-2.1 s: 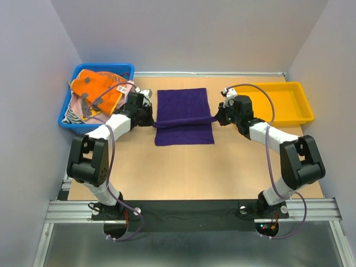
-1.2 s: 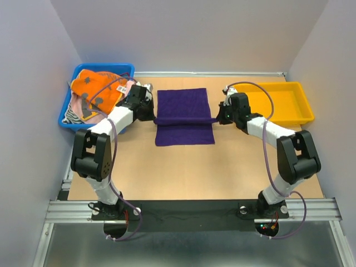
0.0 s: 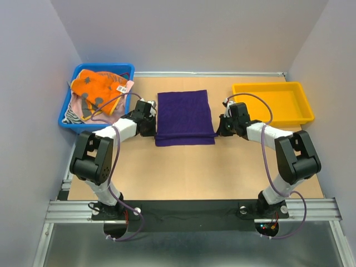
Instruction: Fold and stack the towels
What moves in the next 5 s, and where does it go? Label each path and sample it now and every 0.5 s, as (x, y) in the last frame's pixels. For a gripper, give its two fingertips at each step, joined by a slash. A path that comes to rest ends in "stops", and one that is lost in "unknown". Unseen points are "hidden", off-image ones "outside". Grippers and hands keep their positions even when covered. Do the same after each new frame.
purple towel: (185, 118) (184, 119) (184, 119) (184, 121) (184, 121) (184, 122) (184, 123) (185, 124) (185, 125) (187, 128) (189, 136)
robot's left gripper: (154, 134)/(154, 134) (153, 128)/(153, 128) (153, 134)/(154, 134) (146, 128)/(160, 126) (159, 128)/(170, 128) (161, 138)/(171, 138) (161, 144)/(170, 144) (158, 148)/(167, 147) (170, 137)/(177, 136) (166, 150)/(172, 149) (163, 157)/(172, 154)
robot's right gripper: (218, 132)/(218, 132) (218, 130)/(218, 130) (218, 136)/(218, 136) (212, 134)/(219, 133) (197, 131)/(206, 129) (194, 141)/(202, 138) (197, 147)/(204, 144) (201, 154)/(208, 151) (199, 143)/(204, 142) (208, 148)/(212, 149) (213, 153)/(220, 154)

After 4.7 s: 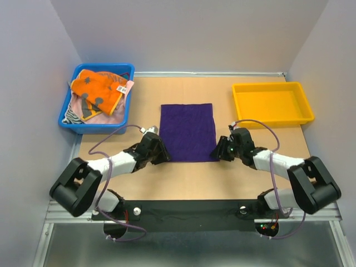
robot's left gripper: (166, 159)/(171, 157) (162, 130)/(169, 127) (162, 108)/(168, 106) (158, 114)/(164, 111) (149, 98)/(165, 97) (139, 103)/(156, 105) (144, 107)/(160, 110) (152, 105)/(162, 108) (153, 109)/(160, 111) (154, 110)/(161, 112) (154, 104)/(161, 107)
robot's right gripper: (211, 154)/(216, 155) (207, 128)/(214, 129) (205, 108)/(210, 109) (214, 108)/(217, 109) (207, 101)/(215, 98) (201, 107)/(206, 102) (201, 106)/(204, 103) stops

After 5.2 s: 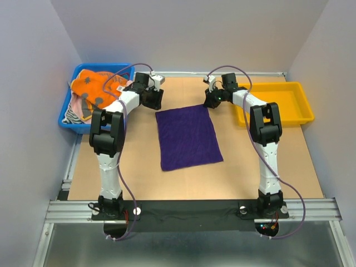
purple towel: (188, 137) (188, 137) (188, 137) (187, 137) (186, 134) (187, 134) (188, 141) (189, 145) stops
robot's left gripper: (154, 105)/(161, 108) (154, 109)/(161, 111) (155, 111)/(158, 113) (157, 112)/(157, 112) (155, 106)/(155, 106) (158, 113)/(158, 113) (156, 124)/(156, 124) (160, 141)/(160, 141) (159, 140)/(159, 140) (158, 152)/(158, 152) (161, 148)/(161, 148)
robot's right gripper: (204, 105)/(204, 105) (204, 105)/(204, 105) (204, 105)/(204, 105) (204, 105)/(204, 105) (207, 99)/(207, 99) (211, 105)/(211, 105) (213, 121)/(213, 121) (214, 130)/(214, 130) (215, 136)/(215, 136) (215, 141)/(215, 141) (215, 143)/(215, 143)

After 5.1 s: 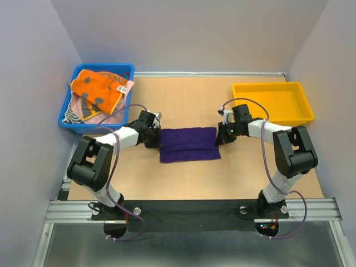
robot's left gripper: (161, 147)/(161, 147) (159, 142)/(159, 142) (160, 139)/(160, 139) (160, 145)/(160, 145) (158, 152)/(164, 152) (161, 141)/(172, 141) (172, 156)/(176, 156) (164, 157)/(173, 155) (166, 128)/(175, 125) (159, 135)/(163, 132) (160, 118)/(172, 115)
robot's right gripper: (215, 143)/(215, 143) (217, 136)/(217, 136) (218, 134)/(218, 134) (218, 139)/(218, 139) (217, 144)/(219, 144) (211, 141)/(216, 140) (209, 151)/(213, 151) (212, 147)/(219, 148) (202, 127)/(208, 129) (205, 129)/(211, 131) (212, 122)/(222, 124)

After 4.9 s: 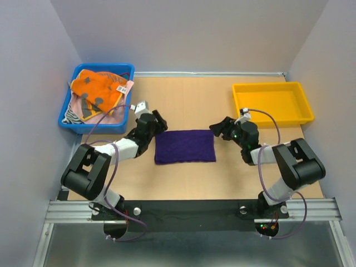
purple towel: (185, 147) (185, 147) (184, 146) (180, 145) (177, 145) (177, 145) (178, 146) (179, 146) (179, 145) (181, 147) (183, 148)
robot's left gripper: (155, 125)/(166, 121) (178, 140)/(187, 140) (169, 153)/(176, 153) (163, 149)/(176, 149) (196, 149)/(208, 153) (196, 154)/(206, 158) (200, 156)/(200, 156) (200, 156)/(200, 156) (199, 150)/(199, 150) (205, 153)/(205, 153) (200, 154)/(210, 156)
robot's right gripper: (210, 124)/(219, 126) (212, 136)/(219, 136) (205, 160)/(208, 159) (207, 154)/(218, 153) (223, 146)/(241, 148) (224, 148)/(241, 150) (220, 148)/(237, 151) (205, 140)/(217, 148) (197, 137)/(205, 147) (191, 138)/(196, 147) (196, 149)/(196, 149)

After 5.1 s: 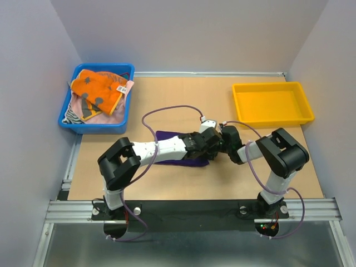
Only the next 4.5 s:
purple towel: (183, 149) (195, 136) (225, 112) (245, 104) (259, 106) (260, 106) stops
robot's left gripper: (199, 151)/(212, 154) (159, 128)/(177, 127) (136, 128)/(154, 128) (135, 129)/(153, 130) (135, 132)/(153, 133) stops
robot's right gripper: (195, 149)/(195, 149) (209, 130)/(209, 130) (238, 104)/(238, 104) (257, 105)/(257, 105) (272, 103)/(272, 103) (275, 103)/(276, 103) (274, 102)/(286, 97) (283, 94)/(298, 93) (256, 98)/(258, 98) (242, 103)/(242, 103)

